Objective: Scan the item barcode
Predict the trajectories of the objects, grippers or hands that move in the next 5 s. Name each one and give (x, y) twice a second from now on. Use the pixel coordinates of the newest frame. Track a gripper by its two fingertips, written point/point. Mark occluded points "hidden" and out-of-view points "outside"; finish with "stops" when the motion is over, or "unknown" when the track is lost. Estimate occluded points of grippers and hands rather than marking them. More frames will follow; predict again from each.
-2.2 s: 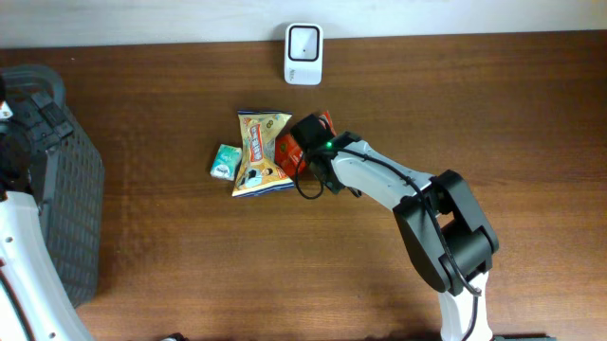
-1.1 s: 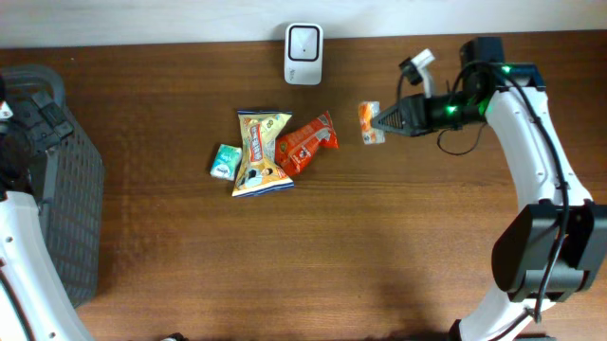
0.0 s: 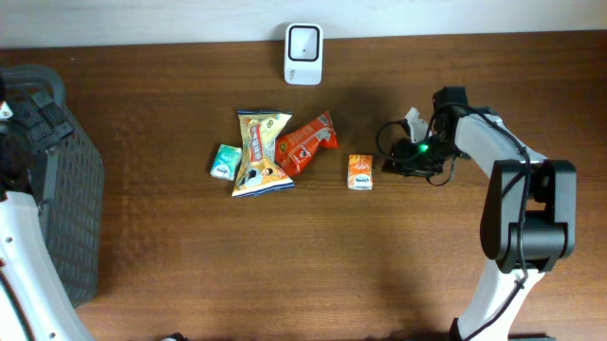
orange tissue pack: (359, 172) (358, 172) (357, 172) (346, 120) (332, 54) hidden hidden hidden (358, 82) (420, 131) (462, 168)
robot's right gripper: (386, 170)/(401, 172) (362, 164)/(378, 165) (362, 174)/(363, 174) (358, 143)/(358, 143) (339, 56)/(339, 56) (310, 18)/(310, 17) (313, 35)/(314, 34) (310, 41)/(310, 40) (317, 55)/(318, 55) (452, 124)/(452, 124) (437, 150)/(461, 162)

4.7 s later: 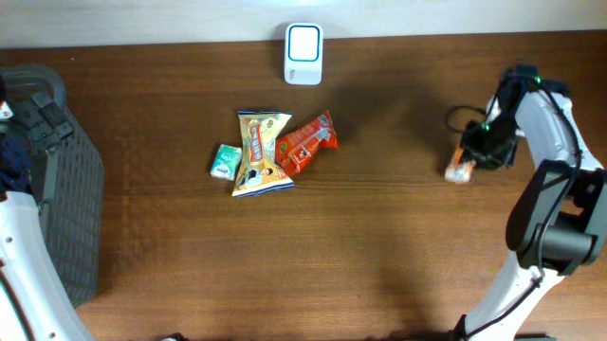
orange tissue pack: (461, 164) (462, 170) (464, 176) stops
red snack bag: (303, 145) (303, 145) (303, 145) (313, 149) (353, 143) (355, 142) (359, 143) (363, 144) (364, 143) (362, 140) (357, 124)
robot's right gripper: (459, 160)/(470, 165) (384, 133)/(412, 143) (293, 140)/(331, 151) (312, 158)/(326, 161) (363, 171)/(385, 159) (334, 112)/(356, 108) (335, 164)/(364, 160) (380, 131)/(416, 132) (364, 145)/(386, 136) (365, 150)/(366, 149) (361, 116)/(362, 116)

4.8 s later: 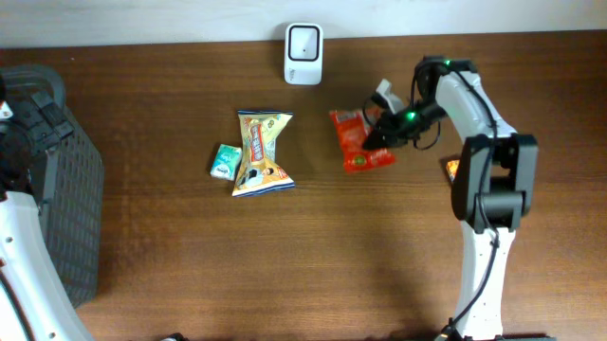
red snack bag: (361, 139) (347, 94) (335, 50) (332, 21) (333, 26) (336, 27) (350, 29) (401, 40) (439, 94) (474, 145) (473, 146)
robot's right gripper: (366, 145)/(366, 145) (346, 109)/(346, 108) (350, 12)/(350, 11) (334, 16)/(334, 15) (344, 21)/(344, 21) (345, 23)/(345, 22) (349, 22)/(349, 22) (425, 54)/(425, 54) (466, 138)/(481, 149) (432, 93)/(470, 116) (270, 129)/(312, 119)

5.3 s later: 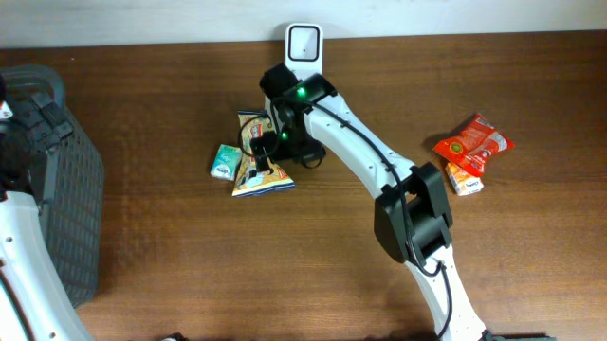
yellow snack bag: (262, 153) (277, 150) (297, 145) (312, 147) (325, 153) (327, 155) (324, 158) (322, 162) (322, 169) (330, 165) (347, 151)
robot's right gripper: (259, 170)/(298, 161) (264, 179)/(291, 172) (291, 164)/(292, 164) (372, 148)/(372, 148) (310, 184)/(317, 169) (312, 130)/(328, 121) (331, 153)/(339, 151) (319, 149)/(329, 146) (306, 174)/(329, 164) (268, 215)/(289, 200) (350, 186)/(374, 176)

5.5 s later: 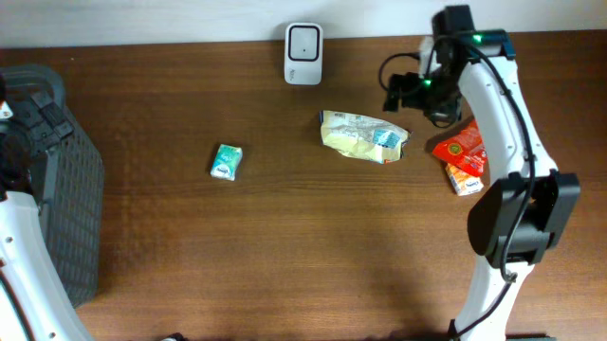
yellow snack bag: (364, 136) (361, 139) (359, 152) (356, 152) (343, 109) (327, 47) (324, 39) (321, 30) (318, 28) (319, 32) (335, 41)
robot's right gripper: (385, 109)/(426, 118) (370, 132)/(403, 149) (370, 150)/(370, 151) (377, 127)/(377, 127) (376, 100)/(376, 100) (349, 33)/(349, 33) (327, 16)/(327, 16) (310, 26)/(310, 26) (307, 25)/(307, 25) (306, 30)/(306, 30) (322, 24)/(322, 24)

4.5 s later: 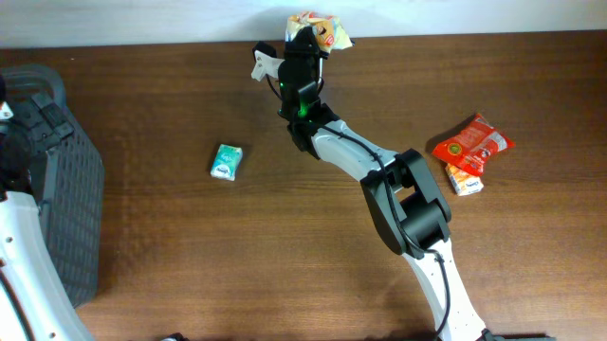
yellow snack bag: (319, 32) (335, 41) (400, 76) (459, 126) (441, 112) stops
teal tissue pack: (226, 162) (226, 162) (226, 162) (226, 162) (226, 162) (226, 162) (226, 163) (234, 159) (266, 130) (307, 73) (321, 26)
robot's right gripper: (306, 30)/(306, 30) (322, 24)/(322, 24) (452, 66)/(453, 66) (472, 119)/(503, 129) (465, 50)/(503, 68) (270, 121)/(296, 123) (226, 155)/(245, 153) (233, 165)/(234, 165) (282, 114)/(282, 114) (326, 83)/(326, 84) (338, 19)/(338, 19)

